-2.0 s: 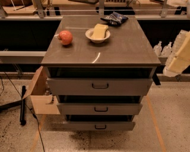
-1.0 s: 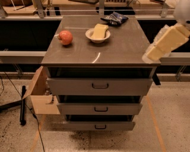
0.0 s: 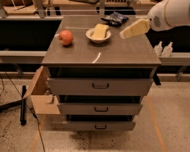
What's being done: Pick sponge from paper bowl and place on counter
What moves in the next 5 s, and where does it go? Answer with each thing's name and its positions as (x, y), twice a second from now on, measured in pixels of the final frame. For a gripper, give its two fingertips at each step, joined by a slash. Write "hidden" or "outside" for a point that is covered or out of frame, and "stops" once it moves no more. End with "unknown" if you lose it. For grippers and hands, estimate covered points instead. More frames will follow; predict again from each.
robot gripper: (122, 35)/(157, 7) (116, 27)/(151, 7) (112, 23)/(145, 11) (109, 23)/(140, 14) (103, 21)/(134, 19) (96, 19)/(128, 23) (90, 17)/(122, 24) (88, 20)/(119, 26) (87, 23)/(117, 27) (90, 26)/(117, 29) (94, 27)/(112, 29)

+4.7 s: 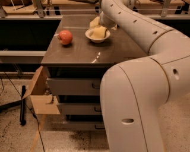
yellow sponge: (99, 32) (99, 32) (100, 32) (101, 30) (104, 24) (110, 20) (122, 24) (128, 31) (125, 38) (120, 42) (116, 44)
robot gripper: (91, 27)/(115, 29) (95, 28)/(110, 30) (98, 28)/(107, 29) (101, 25)/(105, 26) (105, 19)/(108, 20) (111, 14)/(114, 15) (122, 17)/(126, 18) (129, 24)/(133, 25) (126, 31)/(130, 32) (122, 35)/(125, 36) (118, 37)/(122, 39)

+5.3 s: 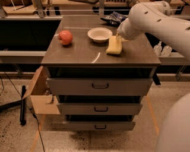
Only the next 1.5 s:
robot gripper: (117, 39)/(121, 40) (113, 32)/(134, 40) (119, 24)/(152, 35) (125, 18)/(165, 30)

